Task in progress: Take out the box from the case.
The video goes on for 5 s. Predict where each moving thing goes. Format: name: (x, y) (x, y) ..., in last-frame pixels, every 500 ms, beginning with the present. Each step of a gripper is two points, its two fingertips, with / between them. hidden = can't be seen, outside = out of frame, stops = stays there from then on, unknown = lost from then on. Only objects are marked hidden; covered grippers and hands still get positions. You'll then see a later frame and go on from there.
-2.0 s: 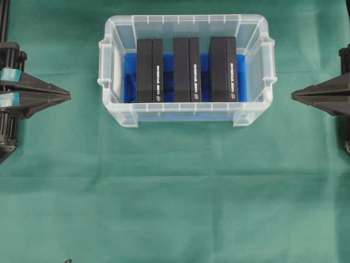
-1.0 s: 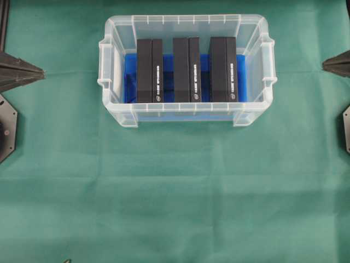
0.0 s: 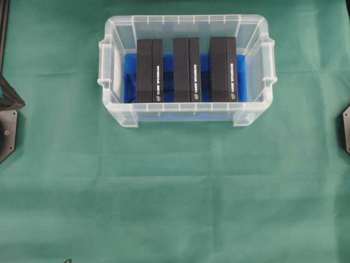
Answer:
robot's left gripper: (20, 102)/(20, 102) (23, 102)/(24, 102) (4, 97)/(4, 97) (4, 97)/(4, 97) outside/(23, 101) outside/(26, 102) outside/(26, 100) outside/(27, 100) outside/(26, 95) outside/(23, 93) outside/(22, 89)
robot's right gripper: outside outside outside outside outside (349, 88)/outside (349, 87)/outside (343, 87)/outside (309, 80)/outside (262, 75)/(309, 76) (215, 74)/(259, 76)

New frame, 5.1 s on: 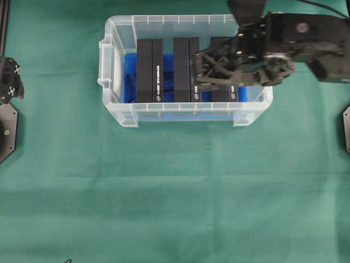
robot's right gripper: (206, 74)/(250, 76) (174, 76)/(217, 76) (165, 75)/(208, 74) (165, 73)/(208, 72) (165, 72)/(208, 71) (164, 72)/(206, 71) (164, 72)/(205, 70) (169, 72)/(208, 71) stops

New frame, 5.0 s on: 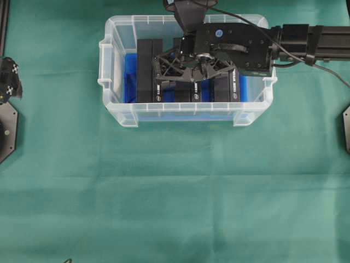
black box: (187, 73) (189, 73) (190, 73) (191, 66) (192, 51) (193, 32) (194, 28) (195, 29) (199, 30) (201, 53) (199, 93)
robot's right gripper: (171, 74)/(208, 73) (175, 76)/(202, 76) (176, 75)/(203, 75) (175, 64)/(203, 65) (174, 41)/(206, 43) (175, 16)/(210, 19) (172, 13)/(208, 16) (175, 14)/(211, 17) (179, 15)/(215, 18) (179, 34)/(215, 35) (178, 87)/(215, 88)

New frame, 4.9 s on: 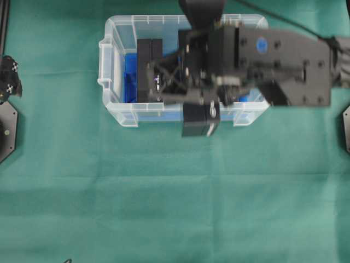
black box: (199, 85) (199, 140) (203, 161) (200, 181) stops
robot's right gripper: (178, 78)/(215, 79) (181, 136)/(219, 137) (185, 159)/(222, 159) (181, 184)/(211, 185) (185, 178)/(213, 180) (185, 178)/(213, 180) (181, 176)/(218, 179) (183, 173)/(222, 176) (189, 161)/(234, 161) (208, 167)/(254, 163) (286, 170)/(332, 166)

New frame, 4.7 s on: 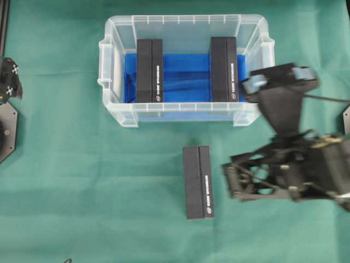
robot's left gripper: outside/(21, 89) outside/(21, 89) outside/(14, 89) outside/(13, 86) outside/(14, 82) outside/(16, 82) (11, 77)/(53, 81) (60, 66)/(102, 71) (105, 56)/(147, 62) (123, 56)/(166, 62) (121, 58)/(164, 64)
robot's right gripper: (238, 167)/(284, 163) (317, 170)/outside (317, 111)/outside (315, 48)/outside (314, 49)/outside (313, 49)/outside (313, 49)/outside (317, 50)/outside (313, 52)/outside (312, 53)/outside (310, 54)/(348, 50)

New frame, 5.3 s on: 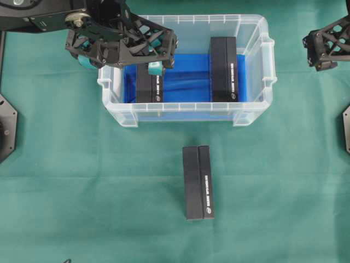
black box: (150, 73) (150, 73) (150, 73) (150, 73) (150, 73) (150, 73) (150, 73) (149, 74) (147, 74) (145, 74) (142, 72)
robot's left gripper: (120, 60)/(164, 65) (120, 60)/(164, 64) (120, 59)/(163, 63) (120, 59)/(162, 63) (120, 64)/(160, 66) (126, 69)/(164, 71) (129, 72)/(165, 73) (126, 72)/(162, 73) (131, 74)/(155, 74) (131, 74)/(155, 74) (131, 68)/(156, 68)

